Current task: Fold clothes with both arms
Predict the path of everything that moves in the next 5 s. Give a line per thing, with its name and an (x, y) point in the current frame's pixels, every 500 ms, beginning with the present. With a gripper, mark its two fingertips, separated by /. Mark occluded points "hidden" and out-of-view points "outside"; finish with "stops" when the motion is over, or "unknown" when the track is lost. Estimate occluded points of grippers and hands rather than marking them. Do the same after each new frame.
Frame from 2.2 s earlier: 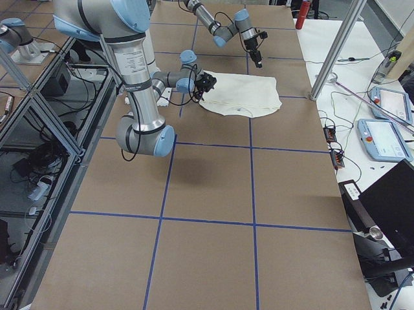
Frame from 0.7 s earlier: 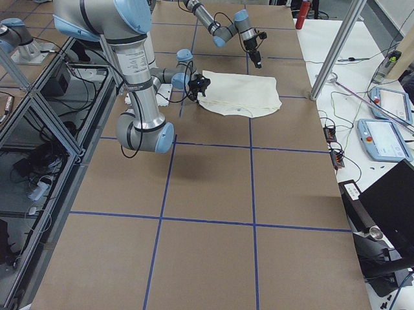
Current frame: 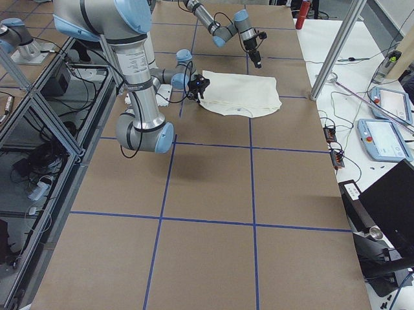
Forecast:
cream shirt: (241, 94) (241, 94) (241, 94) (239, 95) (238, 96) (237, 96) (237, 96) (237, 96) (229, 96) (222, 97) (227, 98)
robot's left gripper: (257, 68)/(260, 69) (257, 68)/(260, 69) (257, 68)/(259, 68) (235, 68)/(238, 68) (208, 73)/(212, 73) (202, 75)/(206, 77) (199, 76)/(203, 79) (200, 78)/(200, 78) (192, 71)/(192, 72) (192, 63)/(193, 63) (218, 64)/(218, 64)
robot's right gripper: (203, 98)/(199, 103) (201, 100)/(201, 100) (201, 98)/(201, 98) (199, 100)/(199, 100) (198, 100)/(198, 100) (198, 100)/(198, 100) (198, 100)/(198, 100) (198, 100)/(198, 101) (190, 97)/(189, 97) (192, 89)/(192, 89) (219, 88)/(218, 89)

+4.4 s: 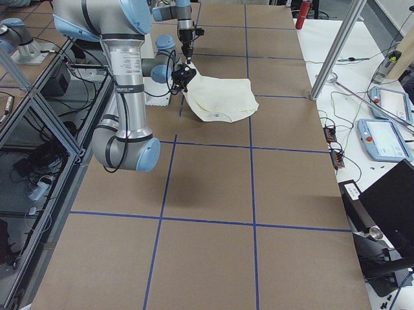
cream shirt: (221, 97) (226, 97) (231, 98) (236, 99) stops
robot's left gripper: (189, 65)/(190, 65) (210, 63)/(211, 63) (236, 67)/(236, 67) (246, 74)/(247, 75) (250, 77)/(250, 77) (253, 75)/(254, 75) (247, 69)/(250, 69) (243, 72)/(243, 72) (237, 77)/(237, 77) (228, 82)/(228, 82) (217, 86)/(217, 86)
robot's right gripper: (187, 91)/(187, 92) (212, 87)/(212, 87) (237, 93)/(237, 94) (250, 99)/(249, 100) (258, 96)/(258, 97) (260, 94)/(259, 94) (255, 94)/(255, 94) (252, 96)/(252, 96) (249, 98)/(249, 98) stops

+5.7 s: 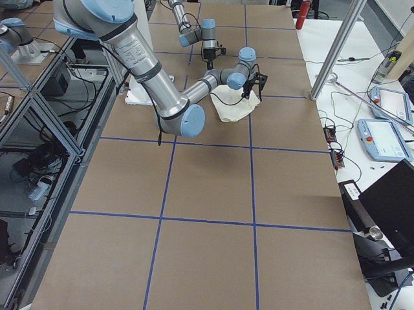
robot's left gripper: (211, 80)/(211, 80) (218, 74)/(218, 74) (222, 75)/(222, 75) (226, 80)/(226, 80) (225, 76)/(225, 76) (226, 71)/(226, 71) (220, 80)/(220, 80) (213, 83)/(213, 83) (211, 82)/(211, 82) (209, 76)/(209, 76) (214, 64)/(214, 64)
robot's right gripper: (248, 99)/(248, 99) (251, 98)/(251, 98) (254, 100)/(254, 100) (253, 102)/(253, 102) (253, 100)/(253, 101) (253, 103)/(253, 103) (253, 105)/(253, 105) (253, 106)/(253, 106) (253, 105)/(253, 106) (253, 106)/(253, 106) (259, 117)/(259, 117)

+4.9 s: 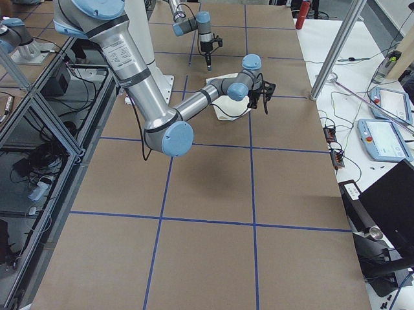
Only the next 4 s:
long reacher stick with green handle: (379, 110) (379, 110) (379, 109) (379, 108) (379, 108) (390, 100) (409, 89) (371, 105) (333, 121)
robot's left gripper: (212, 66)/(212, 66) (225, 48)/(225, 48) (236, 21)/(236, 21) outside/(237, 1) outside outside/(228, 0) stops
robot's right gripper: (257, 114)/(257, 114) (267, 140)/(267, 140) (267, 168)/(267, 168) (260, 171)/(262, 182) (256, 167)/(259, 187) (256, 166)/(259, 185) (257, 163)/(261, 183) (254, 166)/(258, 186) (249, 171)/(251, 191)

